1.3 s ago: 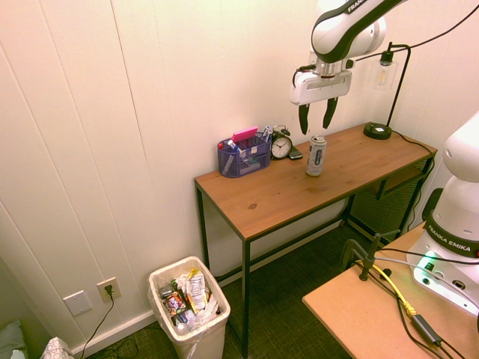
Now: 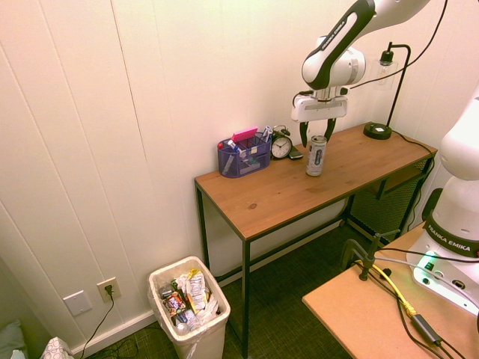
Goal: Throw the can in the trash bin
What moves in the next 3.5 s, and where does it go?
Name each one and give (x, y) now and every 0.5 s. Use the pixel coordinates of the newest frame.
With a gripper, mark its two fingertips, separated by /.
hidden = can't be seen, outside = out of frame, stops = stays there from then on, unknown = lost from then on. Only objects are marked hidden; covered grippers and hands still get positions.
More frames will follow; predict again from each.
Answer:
silver and blue drink can: (316, 156) (317, 156) (317, 156) (284, 158) (238, 183) (215, 218) (206, 235) (206, 238)
robot gripper: (305, 147)/(326, 143) (311, 148)/(327, 145) (312, 149)/(327, 145) (277, 152)/(293, 147) (230, 177)/(246, 170) (208, 212)/(222, 205) (199, 229)/(213, 222) (199, 231)/(213, 224)

